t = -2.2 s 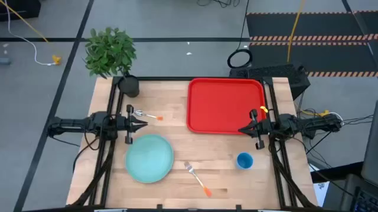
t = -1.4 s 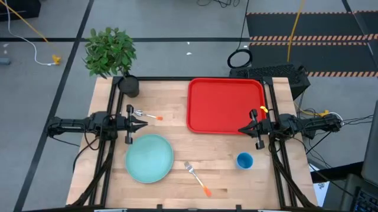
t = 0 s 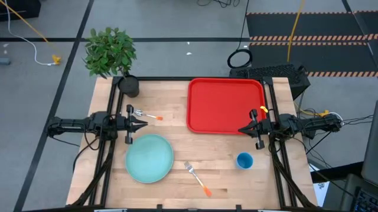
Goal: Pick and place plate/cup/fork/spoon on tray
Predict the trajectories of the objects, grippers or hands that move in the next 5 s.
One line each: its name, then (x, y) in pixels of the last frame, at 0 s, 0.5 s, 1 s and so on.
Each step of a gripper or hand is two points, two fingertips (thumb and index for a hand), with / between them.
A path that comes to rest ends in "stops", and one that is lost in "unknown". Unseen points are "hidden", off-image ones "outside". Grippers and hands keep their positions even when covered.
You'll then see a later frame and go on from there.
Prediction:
robot's left gripper: (148, 124)/(148, 125) (148, 124)/(148, 125) (148, 124)/(148, 125) (148, 124)/(148, 125) (148, 123)/(148, 125) (148, 123)/(148, 124) (146, 119)/(146, 121) (140, 110)/(140, 112) (159, 121)/(159, 123) (175, 143)/(174, 144) (179, 150)/(178, 152)
robot's right gripper: (238, 132)/(238, 131) (238, 132)/(238, 131) (238, 132)/(238, 131) (238, 132)/(238, 131) (245, 126)/(245, 126) (256, 115)/(256, 114) (250, 110)/(250, 110) (241, 117)/(241, 117) (231, 125)/(231, 125) (232, 142)/(232, 142) (241, 158)/(241, 157)

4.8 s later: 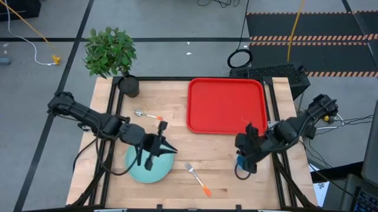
blue plastic cup: (245, 161) (245, 161) (245, 161) (243, 160) (231, 155) (219, 150) (212, 145) (208, 154) (207, 159) (207, 167) (209, 162)
robot's left gripper: (178, 151)/(178, 152) (179, 150)/(178, 152) (179, 150)/(178, 152) (179, 150)/(178, 152) (181, 150)/(181, 152) (189, 150)/(189, 152) (199, 147)/(197, 155) (208, 159)/(204, 166) (207, 158)/(202, 166) (206, 161)/(202, 167) (205, 164)/(200, 169)
robot's right gripper: (237, 153)/(237, 152) (242, 168)/(242, 164) (243, 170)/(243, 165) (246, 169)/(246, 163) (242, 166)/(242, 166) (222, 156)/(222, 156) (216, 153)/(216, 153) (212, 162)/(212, 162) (212, 165)/(212, 165) (214, 175)/(214, 175) (216, 177)/(216, 177)

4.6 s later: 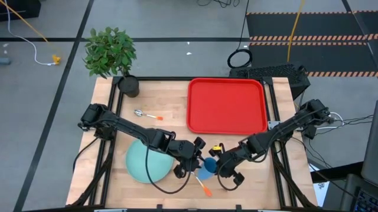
blue plastic cup: (207, 168) (209, 160) (212, 152) (214, 144) (214, 134) (215, 132) (216, 129) (216, 130) (216, 125) (217, 111) (210, 99)
robot's left gripper: (206, 162)/(201, 167) (205, 163)/(201, 168) (207, 149)/(204, 155) (208, 130)/(208, 143) (210, 126)/(210, 143) (212, 123)/(212, 138) (218, 122)/(216, 140) (218, 123)/(215, 138) (217, 117)/(216, 132) (218, 105)/(218, 120) (208, 86)/(210, 100)
robot's right gripper: (214, 175)/(214, 175) (215, 176)/(215, 176) (216, 163)/(216, 163) (219, 152)/(219, 152) (217, 144)/(217, 144) (216, 140)/(216, 140) (216, 136)/(216, 136) (216, 136)/(216, 136) (219, 133)/(220, 125) (226, 136)/(228, 125) (227, 138)/(230, 127)

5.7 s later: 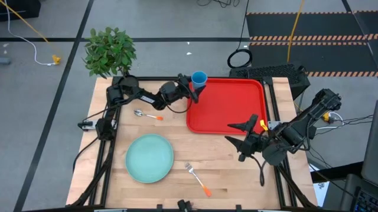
blue plastic cup: (199, 81) (200, 84) (203, 88) (204, 90) (204, 91) (205, 92) (205, 91) (205, 92) (208, 96) stops
robot's left gripper: (199, 77)/(206, 86) (201, 79)/(207, 89) (203, 84)/(210, 95) (203, 85)/(210, 96) (205, 88)/(211, 99) (204, 87)/(211, 99) (204, 87)/(210, 101) (205, 91)/(209, 102) (207, 92)/(211, 104) (210, 95)/(212, 107) (210, 91)/(212, 104)
robot's right gripper: (226, 134)/(229, 124) (221, 117)/(226, 108) (207, 101)/(210, 92) (206, 98)/(207, 92) (206, 98)/(206, 97) (209, 93)/(209, 93) (211, 95)/(211, 95) (212, 97)/(212, 97) (211, 96)/(211, 94) (223, 101)/(226, 94) (216, 112)/(219, 101)

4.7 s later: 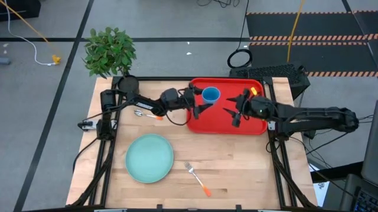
blue plastic cup: (210, 96) (210, 97) (210, 99) (212, 100) (220, 98) (219, 105) (212, 110) (212, 110) (212, 110) (213, 108) (210, 95)
robot's left gripper: (210, 92)/(212, 104) (211, 93)/(212, 106) (212, 96)/(212, 109) (212, 95)/(212, 110) (207, 89)/(209, 105) (203, 103)/(202, 117) (206, 109)/(204, 120) (207, 111)/(205, 119) (206, 114)/(206, 116) (206, 114)/(205, 115) (204, 105)/(204, 106)
robot's right gripper: (223, 107)/(226, 99) (212, 112)/(216, 99) (207, 111)/(210, 99) (209, 111)/(211, 100) (220, 107)/(224, 97) (219, 114)/(223, 105) (214, 118)/(216, 108) (214, 118)/(216, 108) (214, 118)/(216, 108) (215, 117)/(218, 105) (230, 112)/(235, 100)

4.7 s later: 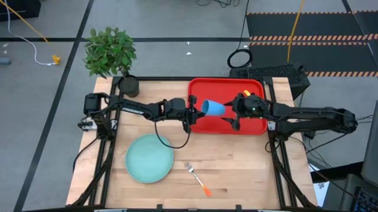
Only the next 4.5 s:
blue plastic cup: (213, 108) (208, 87) (202, 73) (197, 82) (196, 81) (196, 82) (196, 84) stops
human hand: outside outside (179, 209)/(167, 206) (180, 207)/(173, 204) (179, 203)/(172, 200) (180, 200)/(172, 197) (183, 199)/(175, 197) (184, 202)/(176, 201) (183, 207)/(176, 206) outside
robot's left gripper: (205, 114)/(205, 114) (203, 97)/(203, 97) (196, 79)/(196, 79) (194, 89)/(193, 90) (195, 75)/(195, 76) (190, 83)/(190, 84) (192, 85)/(192, 86) (196, 85)/(195, 88) (192, 88)/(190, 93) (187, 118)/(186, 124)
robot's right gripper: (221, 118)/(224, 105) (233, 109)/(238, 97) stops

